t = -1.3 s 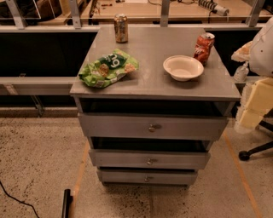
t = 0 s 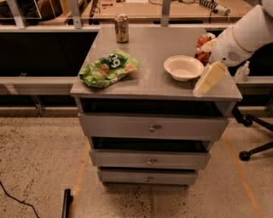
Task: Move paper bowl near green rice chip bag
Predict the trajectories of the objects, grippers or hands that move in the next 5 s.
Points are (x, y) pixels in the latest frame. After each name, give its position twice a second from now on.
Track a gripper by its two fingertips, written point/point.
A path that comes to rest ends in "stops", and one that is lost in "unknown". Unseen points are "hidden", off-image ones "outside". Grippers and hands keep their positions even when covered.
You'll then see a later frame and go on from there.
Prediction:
white paper bowl: (183, 68) (183, 68) (183, 68) (178, 67) (160, 63) (152, 63) (145, 63) (143, 63) (146, 64) stops
green rice chip bag: (108, 69) (108, 69) (108, 69) (108, 69) (108, 69) (107, 69) (105, 70) (103, 70) stops
robot gripper: (197, 94)/(202, 49) (182, 90)/(187, 51) (174, 88)/(178, 62) (169, 84)/(170, 70) (161, 72)/(161, 66) (153, 74)/(154, 67) (146, 76)/(146, 68) (143, 82)/(141, 66) (149, 90)/(143, 59) (154, 94)/(146, 52) (175, 85)/(170, 40)

